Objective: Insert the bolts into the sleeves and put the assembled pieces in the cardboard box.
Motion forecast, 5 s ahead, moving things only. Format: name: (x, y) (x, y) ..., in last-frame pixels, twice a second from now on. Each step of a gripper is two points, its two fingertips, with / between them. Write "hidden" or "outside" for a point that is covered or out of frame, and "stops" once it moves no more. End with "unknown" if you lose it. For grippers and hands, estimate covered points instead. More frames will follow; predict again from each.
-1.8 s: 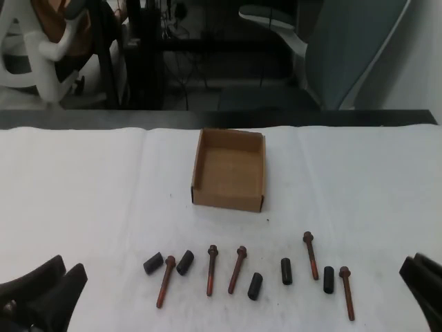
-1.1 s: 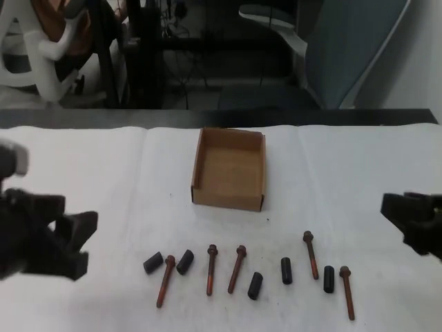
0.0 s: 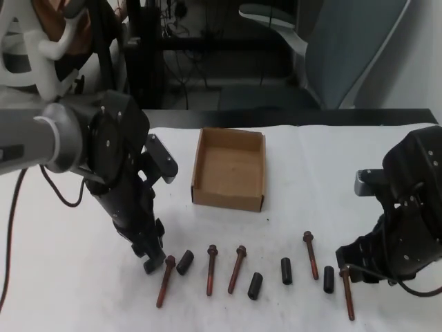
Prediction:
black sleeve: (153, 263) (153, 263) (153, 263) hidden hidden hidden (220, 176) (224, 174) (222, 170) (221, 166) hidden
rusty bolt: (347, 293) (347, 293) (347, 293) (349, 292) (353, 293) (318, 179) (280, 92) (237, 109) (230, 115) (224, 121) hidden
left gripper: (146, 242)/(160, 246) (146, 246)/(162, 252) (139, 261)/(158, 265) (140, 271)/(156, 273) (142, 260)/(155, 264) (183, 210)/(196, 218) (218, 171)/(230, 181) (222, 169)/(235, 180) (221, 165)/(234, 175) (220, 160)/(232, 170) (214, 152)/(225, 160)
right gripper: (350, 273)/(367, 270) (343, 279)/(362, 277) (340, 283)/(358, 280) (343, 288)/(356, 285) (346, 288)/(358, 285) (310, 166)/(322, 157) (270, 74)/(283, 58) (224, 96)/(240, 75) (218, 102)/(233, 82) (211, 108)/(226, 89) (235, 124)/(250, 105)

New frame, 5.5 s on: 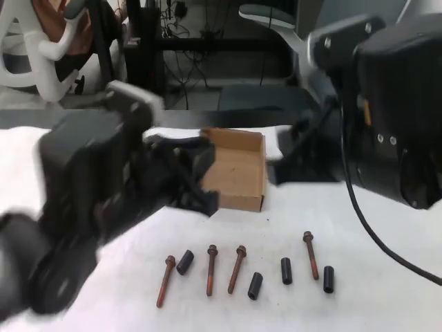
black sleeve: hidden hidden (233, 161) (242, 159) (248, 157) stops
rusty bolt: hidden hidden (233, 163) (240, 161) (244, 160) stops
black sleeve: (329, 279) (329, 279) (329, 279) hidden hidden hidden hidden hidden (288, 169) (260, 172) (238, 176)
rusty bolt: (166, 281) (166, 281) (166, 281) (166, 281) (166, 281) (166, 281) (166, 281) (163, 280) (188, 198) (201, 122) (215, 100)
black sleeve: (185, 262) (185, 262) (185, 262) (185, 262) (185, 262) (185, 262) (185, 262) (199, 263) (203, 264) stops
left gripper: (204, 140)/(213, 147) (214, 130)/(226, 141) (224, 120)/(239, 135) (230, 112)/(247, 129) (193, 193)/(217, 208) (165, 260)/(189, 270) (164, 272)/(182, 273) (159, 271)/(172, 271) (183, 172)/(196, 176) (193, 87)/(208, 93) (206, 61)/(220, 69)
right gripper: (280, 147)/(294, 128) (299, 207)/(317, 195) (318, 267)/(341, 261) (329, 297)/(348, 293) (332, 277)/(346, 274) (332, 251)/(345, 251) (330, 245)/(343, 246) (327, 246)/(340, 247) (297, 207)/(310, 198) (254, 193)/(265, 177) (231, 200)/(241, 181)

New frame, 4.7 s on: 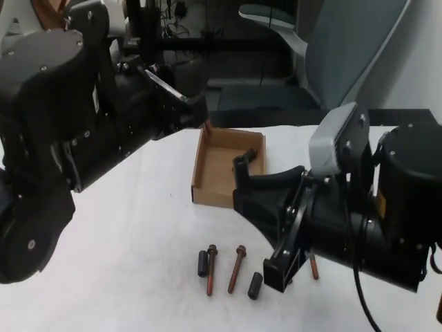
black sleeve: (242, 174) (235, 176) (242, 177) (244, 182) (239, 186) hidden hidden (272, 135) (248, 140) (246, 181) (242, 183)
rusty bolt: (202, 99) (224, 101) (234, 120) (234, 125) (235, 139) (246, 174) (259, 162) (272, 136) (248, 142) (247, 183) (242, 184)
black sleeve: (203, 264) (203, 264) (203, 264) (203, 264) (203, 264) (203, 264) (203, 264) (203, 264) (203, 264) (212, 264) (212, 264)
left gripper: (193, 64)/(207, 70) (215, 59)/(229, 68) (229, 77)/(244, 86) (230, 84)/(244, 93) (231, 99)/(246, 110) (233, 126)/(260, 154) (213, 194)/(235, 205) (186, 271)/(199, 255) (188, 268)/(206, 266) (195, 275)/(211, 272) (199, 264)/(213, 260)
right gripper: (235, 198)/(244, 180) (228, 201)/(238, 182) (235, 196)/(245, 179) (235, 201)/(246, 185) (231, 207)/(241, 191) (240, 199)/(250, 182) (254, 174)/(264, 162) (268, 146)/(278, 140) (246, 155)/(257, 151) (243, 178)/(258, 175) (242, 178)/(258, 176)

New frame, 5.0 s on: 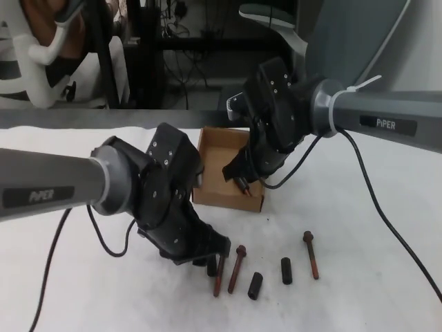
black sleeve: (212, 264) (224, 263) (222, 259) (220, 257) hidden (230, 144) (235, 130) (231, 134) (228, 137) (225, 139) (225, 146)
rusty bolt: (311, 255) (311, 255) (311, 255) (311, 255) (311, 255) (310, 255) (300, 230) (278, 167) (256, 105) (243, 88) (237, 106)
rusty bolt: (220, 270) (232, 274) stops
left gripper: (199, 264)/(213, 260) (212, 269)/(227, 270) (214, 268)/(227, 265) (211, 256)/(223, 253) (211, 203)/(224, 204) (224, 137)/(237, 143) (231, 123)/(243, 129) (228, 127)/(240, 135) (224, 132)/(237, 140) (221, 134)/(233, 142) (222, 141)/(233, 150)
right gripper: (242, 178)/(258, 176) (242, 182)/(258, 179) (244, 188)/(261, 184) (262, 196)/(281, 190) (290, 217)/(310, 210) (299, 243)/(316, 238) (292, 220)/(304, 216) (271, 157)/(283, 150) (251, 95)/(262, 85) (237, 78)/(248, 65) (230, 97)/(240, 83)

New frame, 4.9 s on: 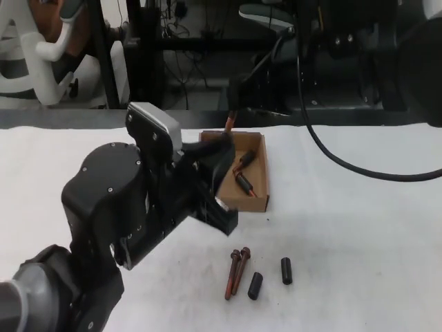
black sleeve: (224, 144) (227, 154) (227, 156) (225, 150) (228, 139) (230, 140) (230, 151) (229, 162) hidden hidden hidden
rusty bolt: (236, 104) (240, 116) (236, 130) (227, 147) (227, 143) (230, 143) (229, 155) (228, 167) hidden hidden hidden
left gripper: (221, 139)/(233, 148) (224, 149)/(235, 158) (224, 149)/(236, 159) (221, 142)/(234, 151) (223, 135)/(235, 141) (224, 127)/(237, 134) (223, 120)/(237, 130) (223, 113)/(236, 125) (224, 153)/(239, 164) (227, 223)/(243, 231) (229, 255)/(244, 260)
right gripper: (229, 96)/(239, 82) (234, 101)/(244, 86) (231, 114)/(242, 99) (242, 148)/(259, 127) (266, 215)/(281, 204) (278, 257)/(290, 254) (277, 267)/(289, 265) (277, 277)/(288, 275) (288, 267)/(299, 266) (307, 244)/(319, 245) (320, 234)/(332, 236)

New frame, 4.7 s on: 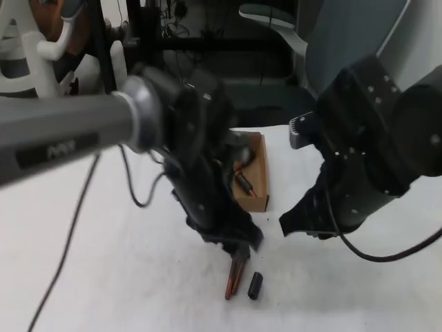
black sleeve: hidden hidden hidden hidden hidden hidden hidden (264, 215) (260, 194) (256, 186) (254, 190)
rusty bolt: (232, 274) (232, 274) (232, 274) (232, 274) (232, 274) (229, 264) (237, 200) (237, 94) (243, 116) (249, 132) (253, 147)
left gripper: (229, 251)/(245, 257) (229, 257)/(244, 261) (230, 263)/(243, 265) (230, 264)/(242, 265) (231, 259)/(243, 260) (224, 255)/(235, 256) (230, 181)/(242, 183) (227, 53)/(243, 60) (236, 75)/(251, 83) (243, 90)/(258, 99) (247, 103)/(264, 118)
right gripper: (314, 234)/(327, 236) (324, 234)/(336, 236) (333, 234)/(345, 237) (338, 234)/(351, 237) (338, 234)/(351, 237) (336, 232)/(348, 235) (314, 225)/(324, 224) (259, 229)/(265, 210) (253, 209)/(262, 188) (248, 200)/(257, 178) (244, 202)/(254, 180)

